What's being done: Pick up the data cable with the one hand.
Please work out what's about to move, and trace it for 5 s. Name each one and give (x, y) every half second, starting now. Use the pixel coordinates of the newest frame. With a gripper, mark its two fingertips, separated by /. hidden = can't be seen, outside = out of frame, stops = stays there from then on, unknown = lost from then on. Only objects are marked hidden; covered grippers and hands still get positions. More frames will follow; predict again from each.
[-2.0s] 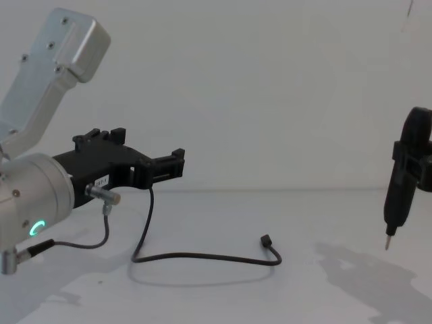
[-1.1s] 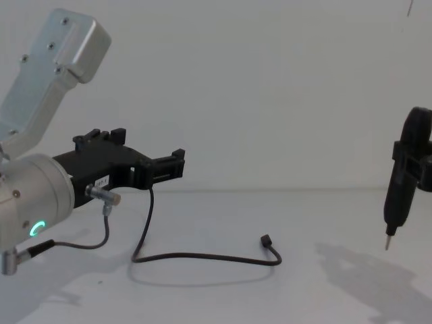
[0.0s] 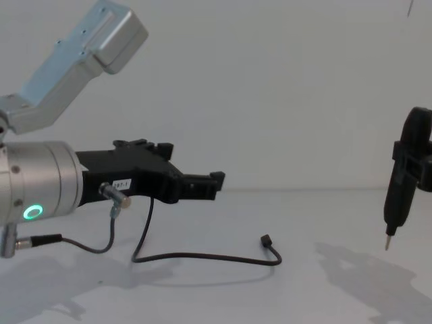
black voltage tester pen: (406, 173) (406, 173) (406, 173) (406, 173) (406, 173) (406, 173) (406, 173) (406, 173) (406, 173) (406, 173) (411, 164)
left gripper: (219, 183)/(166, 151) (240, 206)/(196, 169) (243, 235)/(206, 192) (259, 251)/(224, 203) (265, 258)/(232, 210) (270, 263)/(237, 215) (279, 254)/(242, 208) (279, 271)/(243, 224) (277, 280)/(246, 238) (268, 276)/(252, 252) (265, 267)/(260, 258)
right gripper: (398, 153)/(420, 158) (398, 153)/(420, 158) (398, 153)/(420, 158) (398, 153)/(420, 158) (398, 153)/(420, 158) (398, 153)/(420, 158) (398, 153)/(420, 158) (398, 153)/(420, 158) (398, 153)/(420, 158) (398, 153)/(420, 158) (405, 141)/(422, 147)

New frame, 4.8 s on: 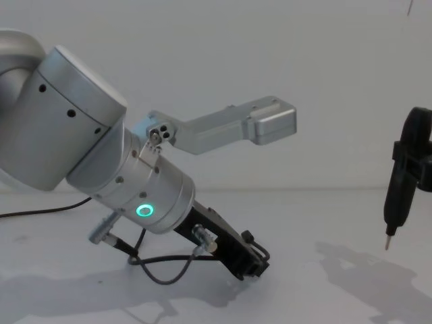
black data cable: (144, 236) (152, 234) (161, 232) (174, 230) (190, 230) (198, 232) (201, 233) stops
black voltage tester pen: (406, 173) (419, 149) (430, 126) (430, 107) (421, 95) (425, 94) (431, 144) (431, 137) (431, 115) (428, 104) (425, 96)
left gripper: (261, 270)/(255, 261) (271, 262)/(267, 253) (281, 254)/(279, 245) (296, 248)/(295, 237) (309, 249)/(309, 237) (315, 252)/(315, 240) (317, 254)/(318, 241) stops
right gripper: (398, 153)/(420, 158) (415, 124)/(426, 130) (428, 101)/(431, 108) (429, 69)/(431, 76) (421, 69)/(431, 76) outside outside outside outside outside outside

